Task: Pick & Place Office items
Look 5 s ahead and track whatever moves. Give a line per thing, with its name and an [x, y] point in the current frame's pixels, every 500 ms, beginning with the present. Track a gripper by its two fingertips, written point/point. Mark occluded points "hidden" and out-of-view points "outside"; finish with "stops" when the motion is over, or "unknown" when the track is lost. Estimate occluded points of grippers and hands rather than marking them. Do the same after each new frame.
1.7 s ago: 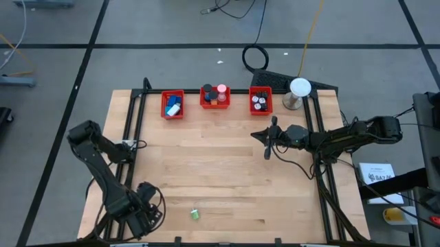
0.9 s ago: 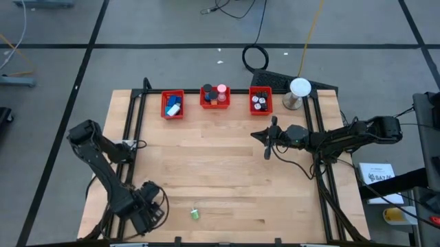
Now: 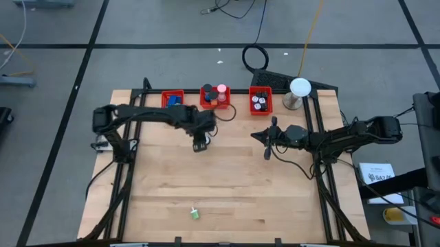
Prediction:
white bottle with black cap: [206, 138] hidden hidden [213, 131] hidden [213, 131] stops
robot's left gripper: [201, 132]/[203, 140] [214, 125]/[215, 133] [211, 124]/[213, 132] [211, 128]/[212, 136] [212, 125]/[214, 134] [211, 120]/[213, 131] [207, 129]/[208, 135] [196, 132]/[197, 134] stops
robot's right gripper: [251, 134]/[251, 134] [251, 134]/[251, 134] [251, 135]/[251, 135] [251, 135]/[251, 135] [251, 135]/[251, 135] [251, 135]/[251, 135] [250, 134]/[250, 134] [240, 126]/[240, 125] [220, 125]/[223, 118] [210, 129]/[216, 117] [207, 133]/[212, 120]

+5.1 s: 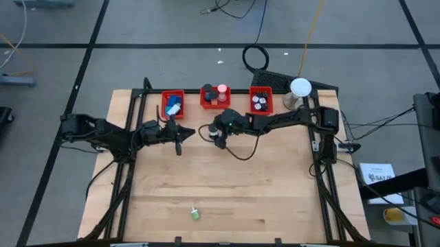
white bottle with black cap: [213, 131] [213, 131] [214, 130] [220, 108] [222, 97] stops
robot's right gripper: [209, 135]/[213, 121] [209, 132]/[212, 122] [209, 131]/[212, 123] [217, 104]/[222, 97] [220, 93]/[225, 86] [220, 94]/[225, 88] [221, 95]/[226, 89] [220, 96]/[226, 89] [219, 96]/[226, 88] [226, 92]/[230, 86] [232, 101]/[233, 101]

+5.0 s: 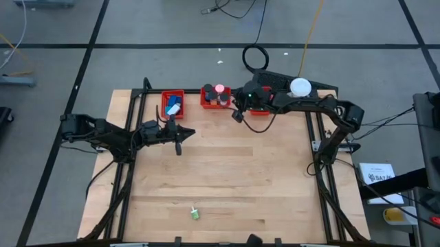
small green bottle with white cap: [195, 213] [195, 213] [195, 213] [195, 213] [195, 213] [195, 213] [195, 213] [195, 213] hidden hidden [243, 154]
robot's left gripper: [195, 131]/[196, 132] [195, 131]/[196, 132] [196, 133]/[196, 134] [203, 154]/[202, 155] [200, 169]/[200, 171] [194, 180]/[194, 181] [188, 186]/[186, 194] [193, 198]/[187, 208] [199, 208]/[191, 218] [203, 204]/[200, 209] [218, 166]/[216, 170]
robot's right gripper: [232, 101]/[233, 101] [226, 108]/[226, 108] [226, 104]/[226, 104] [235, 136]/[235, 136] [244, 147]/[244, 147] [246, 157]/[246, 157] [247, 159]/[247, 159] [247, 159]/[247, 159] [247, 159]/[247, 159] [247, 161]/[247, 161] [249, 166]/[249, 166]

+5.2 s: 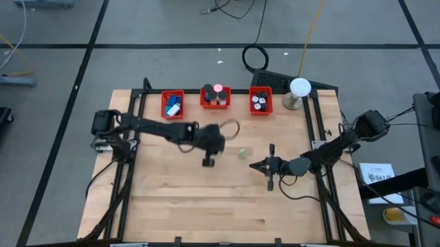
small green bottle with white cap: [243, 154] [275, 135] [301, 132] [305, 132] hidden [305, 132] [303, 132] [303, 132] [303, 132] hidden [252, 129]
robot's right gripper: [250, 166]/[250, 166] [248, 158]/[248, 158] [249, 156]/[249, 156] [255, 144]/[255, 144] [266, 133]/[266, 133] [279, 128]/[282, 127] [297, 128]/[304, 124] [300, 131]/[309, 128] [301, 133]/[307, 131] [272, 124]/[276, 122] [252, 129]/[255, 125]

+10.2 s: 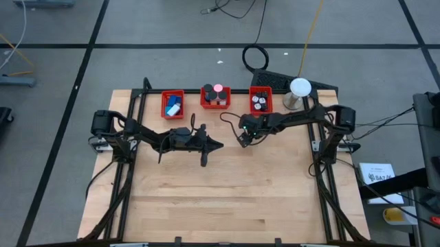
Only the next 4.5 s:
robot's right gripper: [245, 137]/[252, 132] [245, 127]/[249, 124] [255, 105]/[260, 103] [253, 101]/[258, 99] [252, 101]/[257, 98] [254, 103]/[259, 101] [256, 105]/[260, 103] [256, 107]/[261, 105] [255, 107]/[260, 104] [249, 114]/[249, 114]

